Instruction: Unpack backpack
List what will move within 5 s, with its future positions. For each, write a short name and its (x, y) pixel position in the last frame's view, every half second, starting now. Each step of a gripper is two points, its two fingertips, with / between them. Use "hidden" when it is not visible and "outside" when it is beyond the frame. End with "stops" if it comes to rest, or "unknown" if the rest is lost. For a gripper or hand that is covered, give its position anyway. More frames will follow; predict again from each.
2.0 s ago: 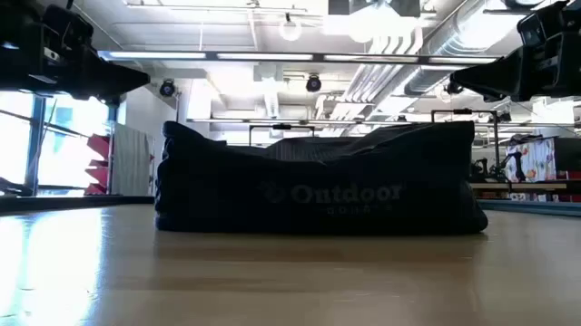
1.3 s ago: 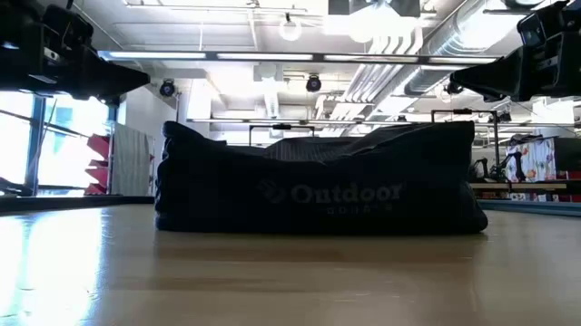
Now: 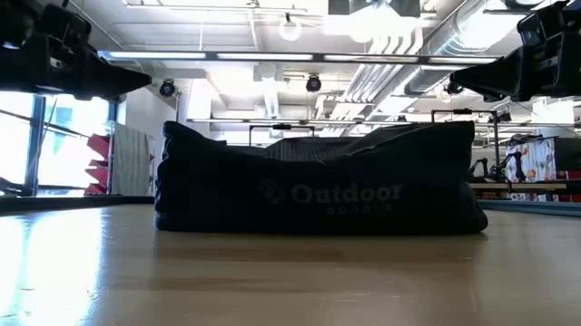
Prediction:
black backpack: (320, 182) (320, 182) (320, 182) (320, 182) (320, 182) (320, 182) (325, 180) (346, 179) (340, 176) (335, 174) (325, 170)
robot's left gripper: (147, 76)/(147, 76) (148, 72)/(148, 72) (148, 60)/(148, 60) (148, 60)/(148, 60) (148, 60)/(148, 60) (139, 54)/(139, 54) (139, 54)/(139, 54) (143, 57)/(143, 57) (144, 58)/(144, 58) (144, 59)/(144, 59) (143, 64)/(143, 64)
robot's right gripper: (451, 78)/(448, 80) outside outside outside (370, 81)/(383, 101) (365, 135)/(385, 151) (372, 181)/(381, 186) (349, 119)/(349, 119) (254, 44)/(254, 44) (227, 154)/(227, 154) (214, 129)/(210, 126)

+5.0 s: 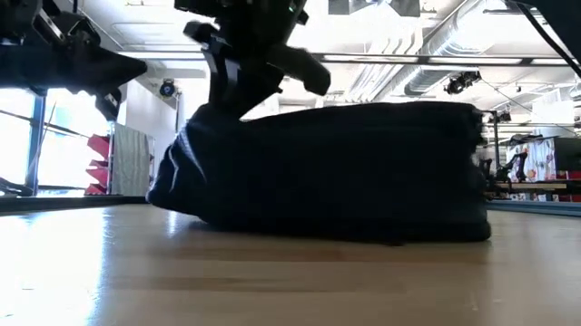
black backpack: (325, 170) (318, 169) (314, 171) (310, 172) (288, 159) (269, 147) (262, 141) (267, 142) (286, 151) (310, 177) (323, 173)
robot's left gripper: (143, 64)/(143, 64) (124, 43)/(124, 43) (116, 8)/(116, 8) (105, 11)/(105, 11) outside (205, 53)/(204, 53) (279, 90)/(282, 84) (258, 89)/(258, 89) (186, 101)/(186, 101) (143, 114)/(143, 114) (154, 112)/(154, 112)
robot's right gripper: (214, 129)/(210, 126) (244, 27)/(224, 25) (515, 40)/(445, 56) (424, 151)/(403, 131) (341, 108)/(341, 108) (311, 93)/(311, 93) (300, 82)/(300, 82) (301, 82)/(301, 82) (334, 91)/(334, 91) (438, 156)/(437, 153) (427, 72)/(410, 63)

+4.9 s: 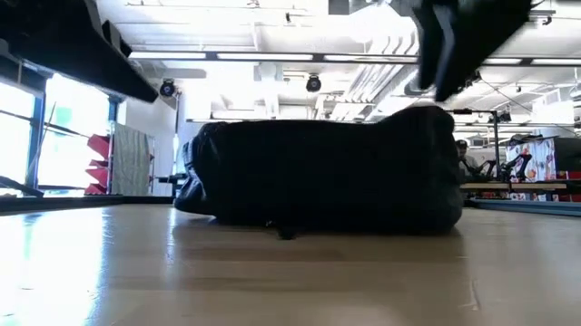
black backpack: (323, 173) (324, 173) (327, 173) (330, 173) (332, 173) (320, 171) (317, 168) (341, 164) (327, 160) (308, 161) (300, 163)
robot's left gripper: (153, 94)/(153, 94) (201, 141)/(200, 142) (207, 166)/(210, 167) (201, 163)/(203, 166) (214, 169)/(214, 169) (187, 105)/(187, 105) (154, 114)/(154, 114) (150, 106)/(150, 106) (134, 139)/(134, 139) (118, 141)/(118, 141) (55, 162)/(37, 169)
robot's right gripper: (436, 98)/(422, 87) (375, 22)/(364, 23) outside/(316, 3) outside/(312, 0) (271, 56)/(282, 53) (233, 109)/(254, 91) (252, 139)/(253, 138) (321, 128)/(321, 128) (265, 69)/(267, 60) outside (244, 111)/(295, 118)

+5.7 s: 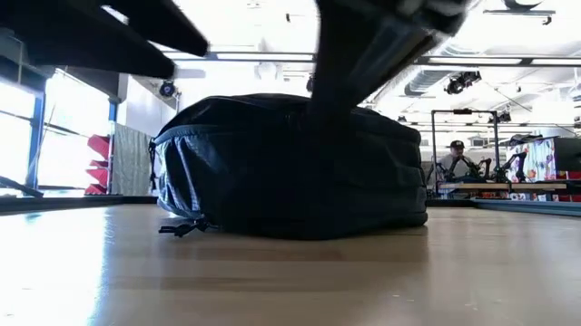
black backpack: (289, 167) (289, 166) (289, 162) (287, 156) (282, 155) (273, 152) (268, 132) (264, 130) (256, 135) (263, 140) (260, 132)
robot's left gripper: (208, 43)/(181, 62) (274, 90)/(262, 116) (283, 82)/(283, 84) (286, 69)/(286, 69) (279, 74)/(279, 74) (269, 58)/(269, 58) (256, 5)/(256, 5) outside outside outside/(280, 33) (339, 10)/(335, 22)
robot's right gripper: (319, 126)/(319, 126) (325, 102)/(330, 102) (309, 127)/(336, 122) (279, 106)/(312, 110) (277, 139)/(296, 140) (344, 123)/(344, 123) (392, 93)/(392, 93) (396, 95)/(396, 95) (392, 104)/(392, 104) (392, 99)/(392, 99) (373, 97)/(373, 97)

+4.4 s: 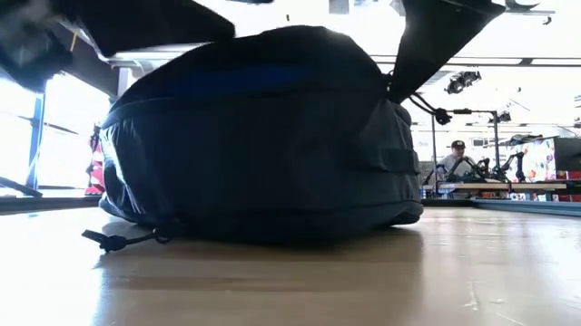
black backpack: (263, 141) (260, 134) (256, 126) (241, 129) (221, 134) (224, 145) (226, 151) (233, 155) (274, 158) (263, 151) (145, 120)
robot's left gripper: outside/(246, 20) (338, 8)/(328, 35) outside outside outside outside (96, 61)/(69, 73) (118, 137)/(97, 154) (107, 132)/(81, 146) outside outside
robot's right gripper: (395, 99)/(395, 99) (372, 97)/(372, 97) (407, 94)/(407, 94) (398, 113)/(398, 113) (389, 133)/(389, 133) (384, 134)/(384, 134) (388, 135)/(388, 135) (397, 134)/(397, 134) (432, 127)/(432, 127) (395, 121)/(395, 121) (295, 50)/(295, 50)

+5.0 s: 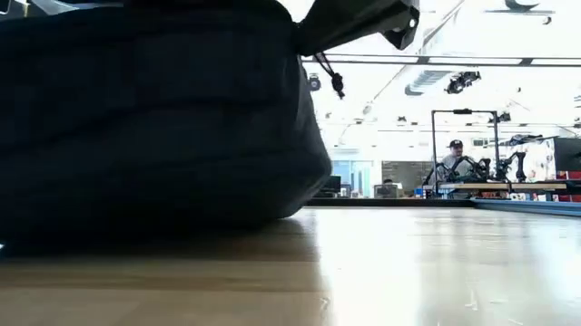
black backpack: (145, 120) (144, 131) (142, 142) (142, 145) (123, 145) (125, 143) (133, 141) (151, 145) (200, 167) (207, 170) (207, 170)
robot's left gripper: outside (252, 25)/(237, 22) (242, 57)/(222, 51) (241, 57)/(241, 57) outside outside outside (282, 37)/(282, 37) (266, 123)/(269, 123) (248, 121)/(254, 122) (181, 60)/(173, 46)
robot's right gripper: (295, 50)/(295, 50) (285, 88)/(285, 88) (284, 87)/(284, 87) (289, 91)/(289, 91) (286, 149)/(286, 149) (324, 175)/(324, 175) (333, 148)/(334, 147) (319, 103)/(333, 99) (295, 136)/(311, 131) (293, 144)/(308, 138) (284, 128)/(300, 123)

